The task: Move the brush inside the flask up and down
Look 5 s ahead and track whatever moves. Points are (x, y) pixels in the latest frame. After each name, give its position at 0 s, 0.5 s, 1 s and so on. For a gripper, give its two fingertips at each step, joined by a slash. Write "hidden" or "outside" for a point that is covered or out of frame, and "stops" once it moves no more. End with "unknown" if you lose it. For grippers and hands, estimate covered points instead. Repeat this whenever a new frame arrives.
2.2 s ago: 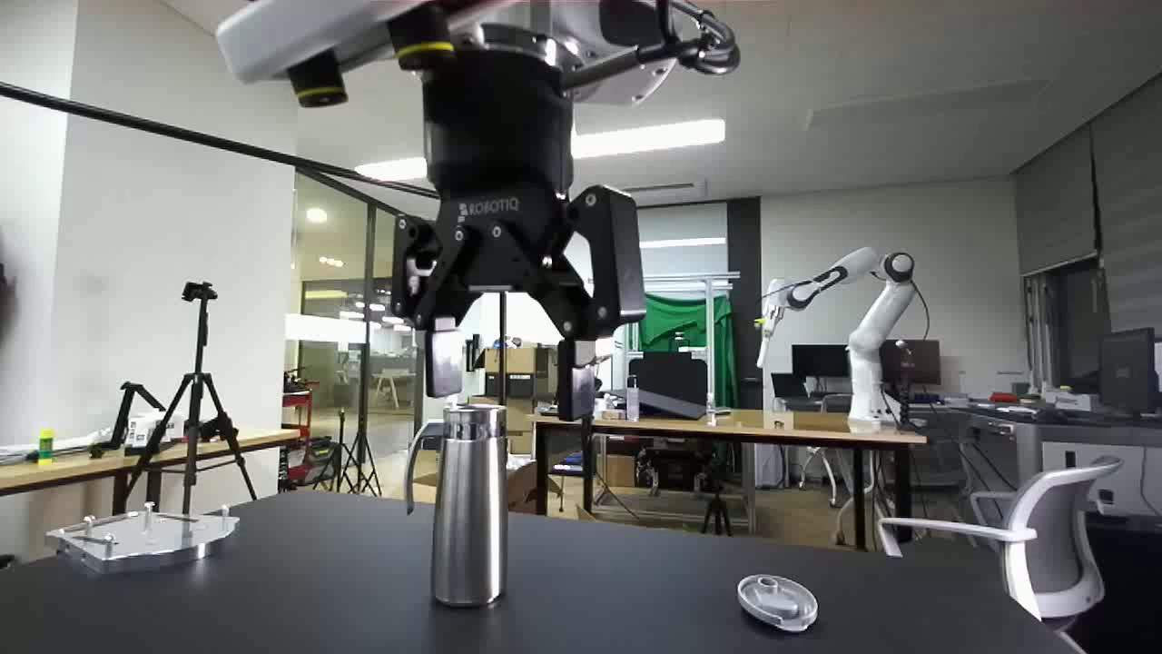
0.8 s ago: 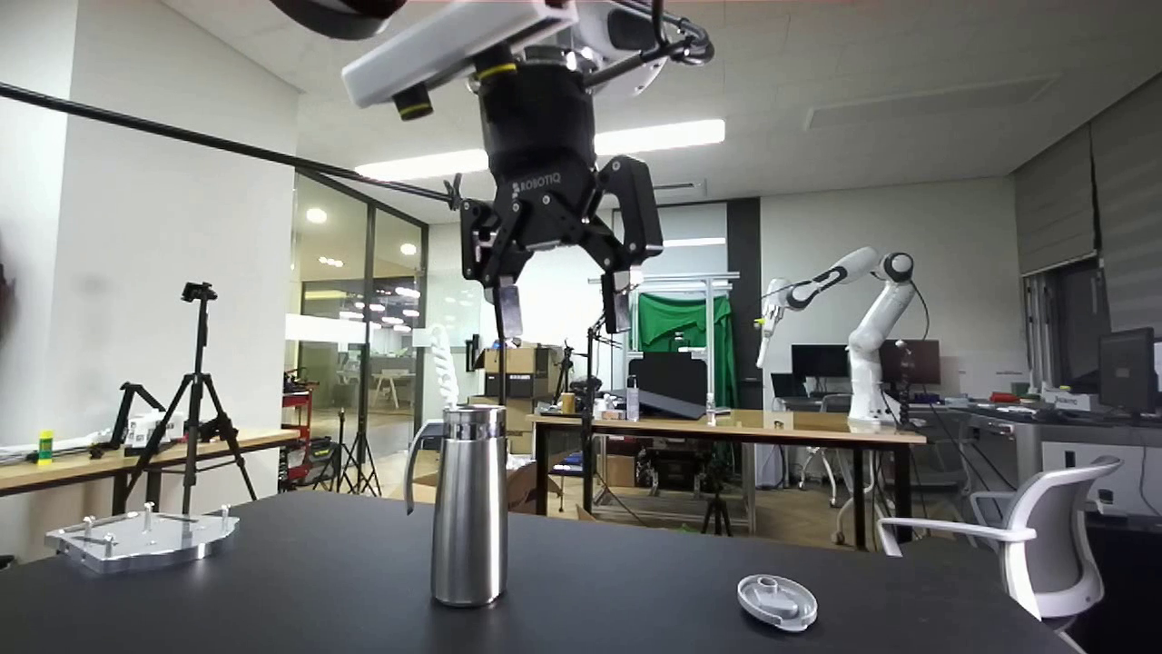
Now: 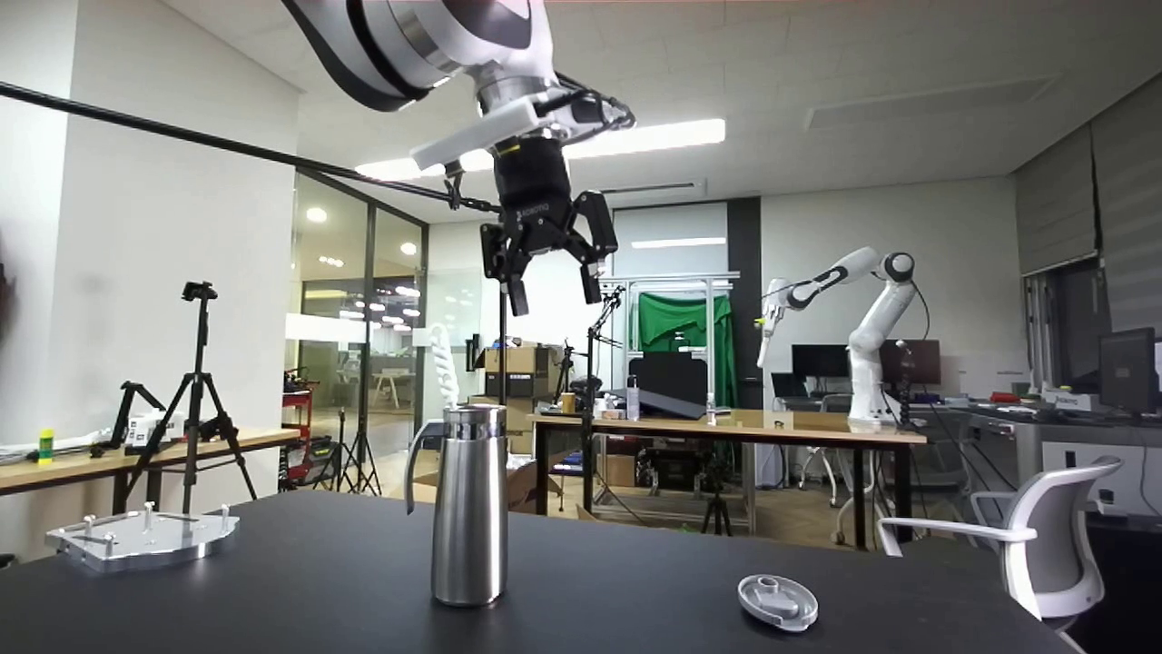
gripper: (592, 304)/(525, 315) (595, 306)/(528, 317) (590, 310)/(529, 324) (541, 318)/(504, 330) (509, 319)/(494, 328) (471, 342)/(472, 352) (458, 359)/(462, 366) (447, 365)/(453, 371) (449, 375)/(451, 377) (466, 374)/(464, 374) (483, 374)/(478, 374)

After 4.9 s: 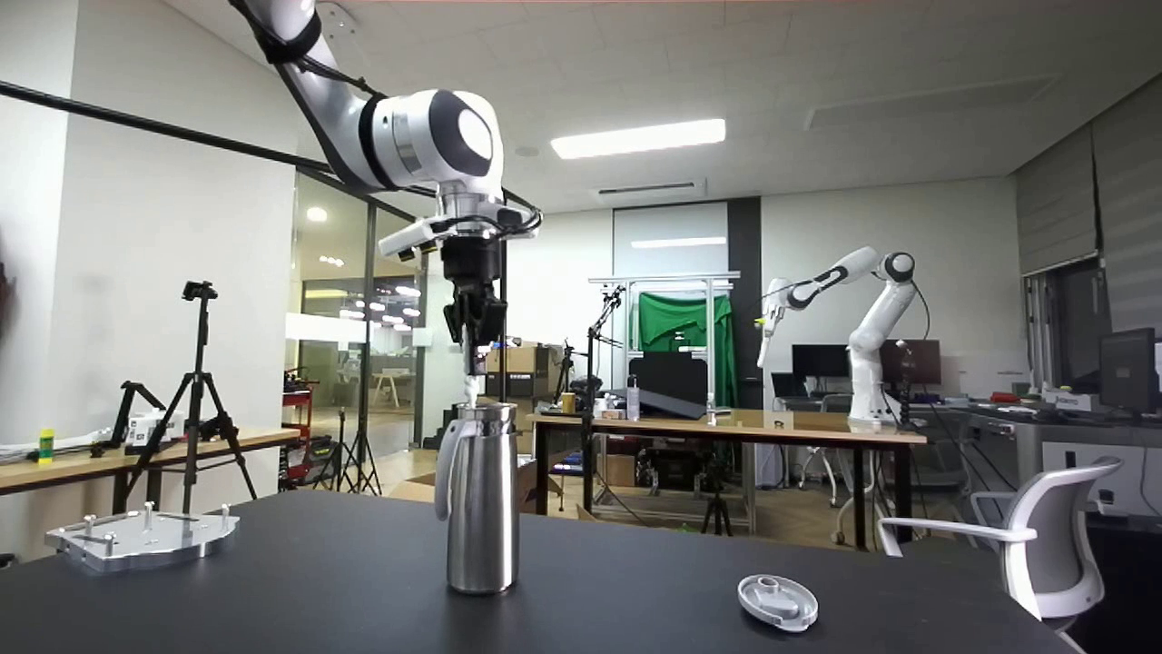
white bottle brush with blue head: (477, 451) (490, 429) (496, 422) (499, 423) (502, 423) (505, 435) (506, 361) (515, 403) (520, 391) (522, 345) (533, 403)
stainless steel flask: (481, 500) (484, 502) (489, 503) (496, 502) (502, 502) (503, 501) (503, 501) (507, 501) (515, 500) (520, 501) (535, 502)
gripper: (478, 375)/(473, 375) (512, 355)/(504, 355) (519, 310)/(511, 310) (520, 263)/(511, 264) (522, 335)/(512, 335) (519, 361)/(510, 360) (521, 264)/(511, 265) (538, 323)/(527, 323) (540, 331)/(530, 331) (535, 258)/(525, 259) (546, 331)/(535, 331)

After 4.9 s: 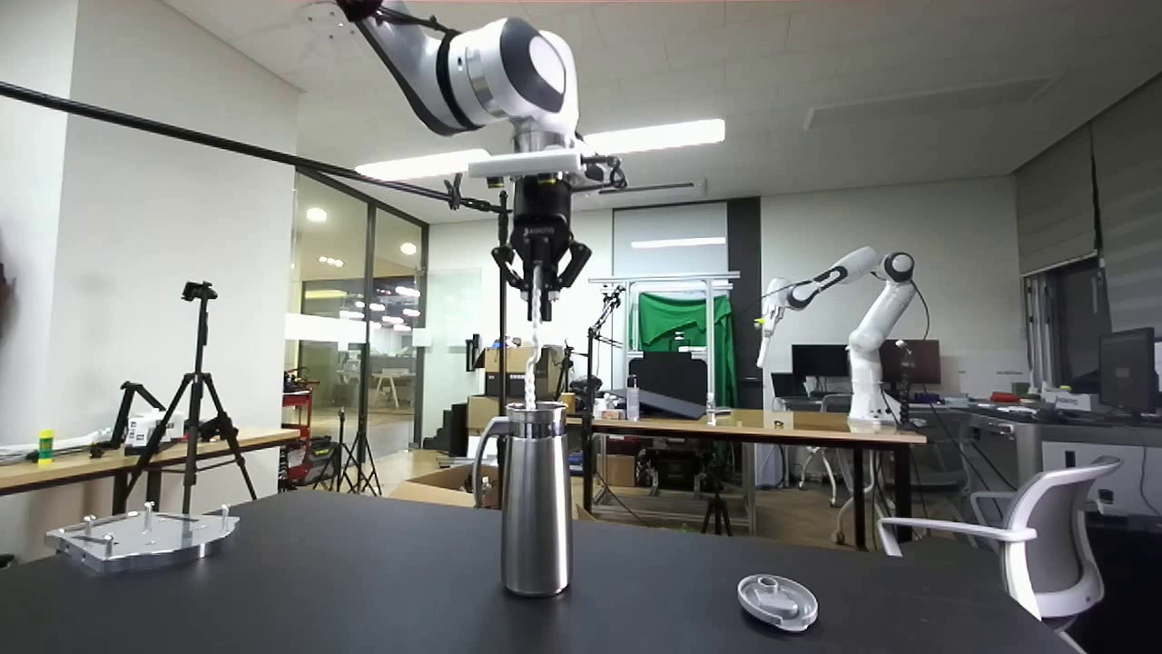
white bottle brush with blue head: (532, 398) (537, 437) (542, 416) (546, 396) (543, 436) (542, 369) (539, 377) (541, 432) (538, 416) (536, 362) (536, 364)
gripper: (546, 319)/(536, 319) (542, 368)/(531, 368) (545, 290)/(535, 290) (553, 315)/(542, 314) (554, 367)/(544, 365) (542, 267)/(532, 267) (541, 292)/(530, 291) (548, 366)/(537, 364) (555, 332)/(544, 331) (543, 268)/(532, 268) (545, 266)/(533, 266)

